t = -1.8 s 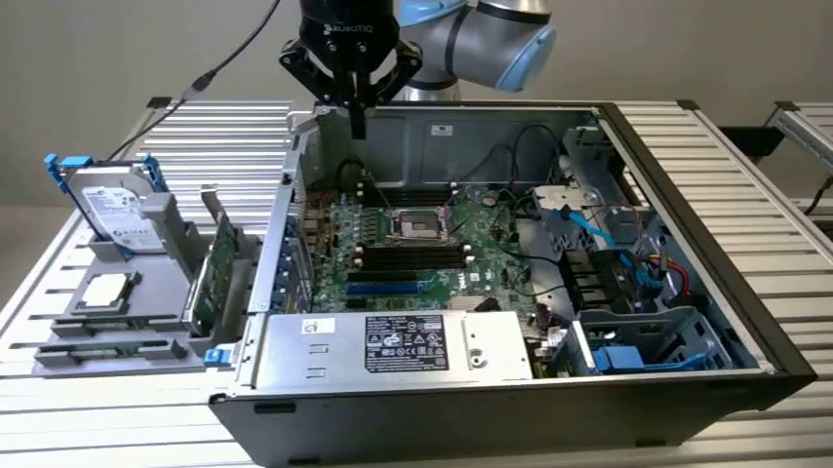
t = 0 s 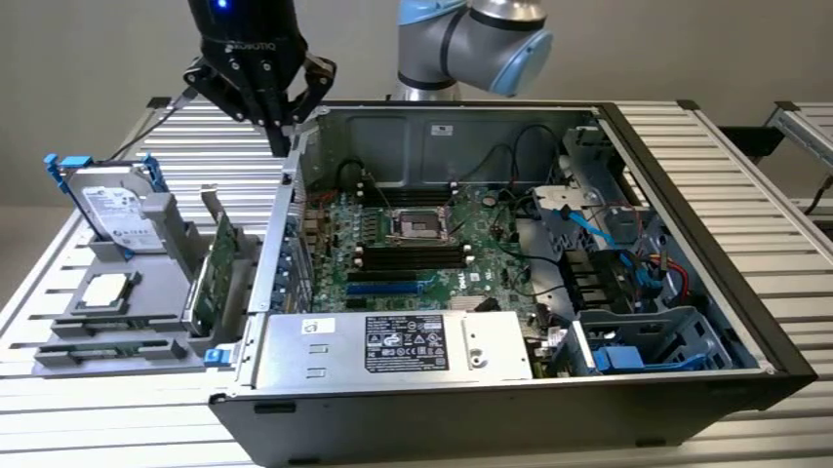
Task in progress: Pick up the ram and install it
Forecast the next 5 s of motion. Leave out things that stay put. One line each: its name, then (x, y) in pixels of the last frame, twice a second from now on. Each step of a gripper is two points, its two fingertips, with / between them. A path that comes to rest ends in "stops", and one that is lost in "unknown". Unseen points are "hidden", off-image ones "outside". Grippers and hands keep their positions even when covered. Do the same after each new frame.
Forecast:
gripper: (281, 151)/(280, 151) (264, 156)/(263, 156) (250, 161)/(250, 161) (233, 166)/(232, 166) (213, 170)/(212, 170) (194, 175)/(194, 175) (180, 181)/(180, 181) (169, 186)/(169, 186) (161, 191)/(160, 191) (153, 196)/(152, 196) (146, 203)/(145, 203)

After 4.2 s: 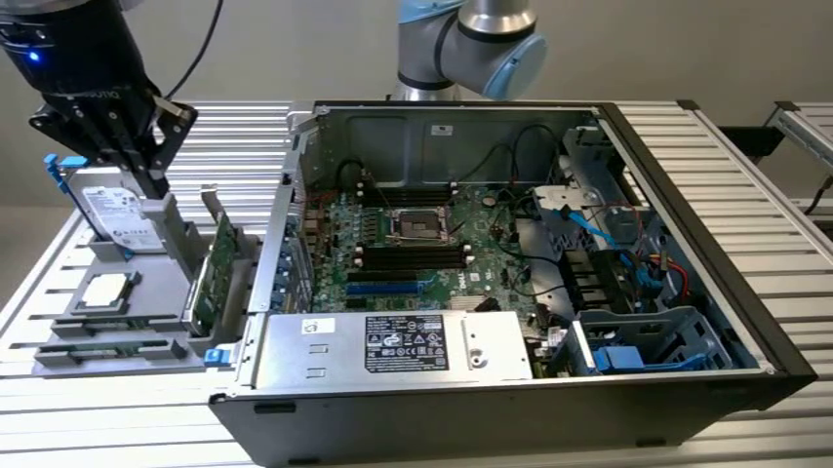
gripper: (158, 193)/(157, 193) (150, 199)/(149, 199) (143, 205)/(142, 205) (137, 211)/(136, 211) (131, 217)/(130, 217) (126, 224)/(125, 224) (124, 231)/(123, 231) (122, 238)/(121, 238) (120, 242)/(119, 242) (113, 247)/(112, 247) (106, 251)/(105, 251)

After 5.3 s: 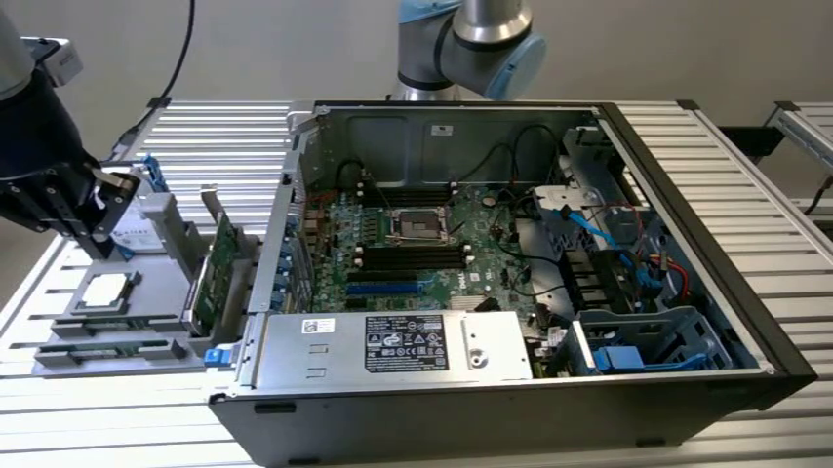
gripper: (103, 253)/(102, 253) (97, 256)/(97, 256) (87, 259)/(86, 259) (81, 261)/(80, 261) (81, 261)/(80, 261) (85, 261)/(75, 261) (96, 262)/(65, 262) (101, 267)/(66, 268) (103, 273)/(69, 274) (106, 279)/(72, 280) (109, 284)/(75, 286)

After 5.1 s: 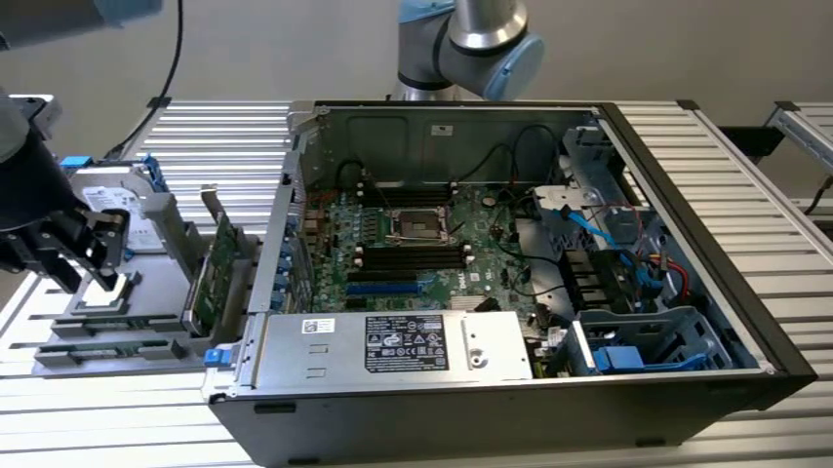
gripper: (110, 285)/(75, 287) (112, 287)/(77, 292) (113, 289)/(78, 296) (114, 291)/(79, 300) (115, 292)/(80, 303) (115, 293)/(80, 306) (115, 293)/(80, 308) (114, 293)/(81, 310) stops

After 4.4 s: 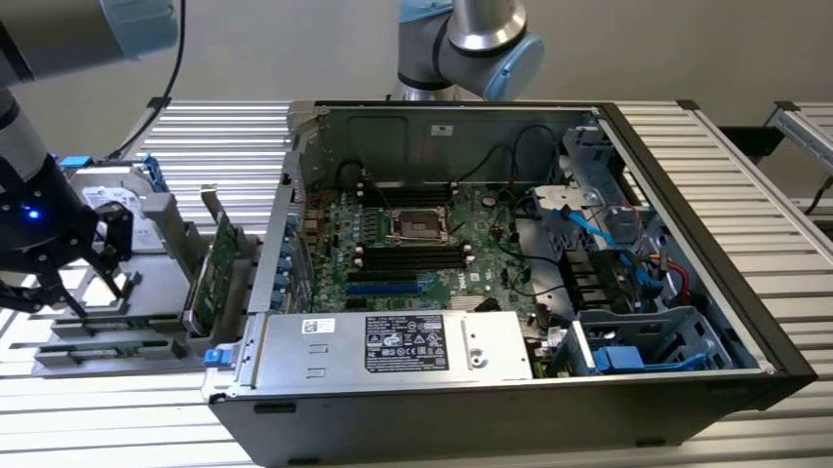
gripper: (112, 294)/(81, 313) (112, 294)/(82, 315) (111, 295)/(83, 317) (110, 295)/(84, 319) (109, 297)/(84, 320) (108, 298)/(84, 322) (106, 302)/(83, 326) (102, 311)/(79, 336) (102, 316)/(81, 342) (104, 320)/(86, 346) (106, 324)/(90, 350)

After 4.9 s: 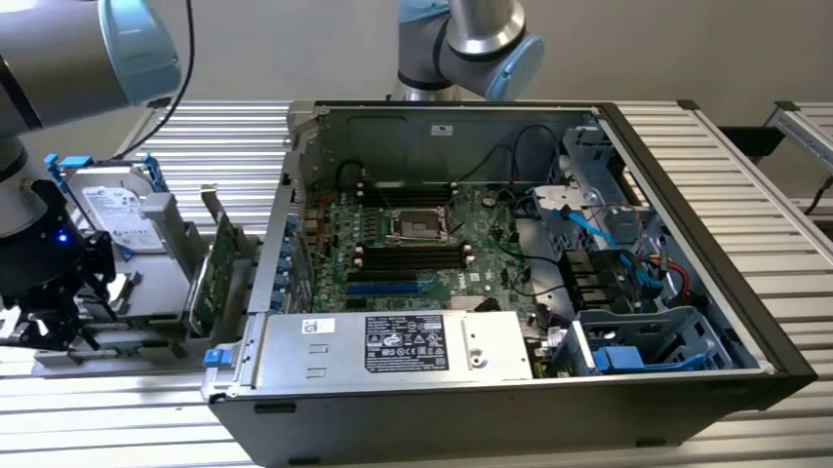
gripper: (106, 323)/(89, 349) (107, 327)/(94, 353) (109, 327)/(98, 354) (112, 328)/(102, 354) (113, 330)/(103, 356) (113, 333)/(104, 359) (117, 333)/(107, 360) (119, 334)/(109, 361) stops

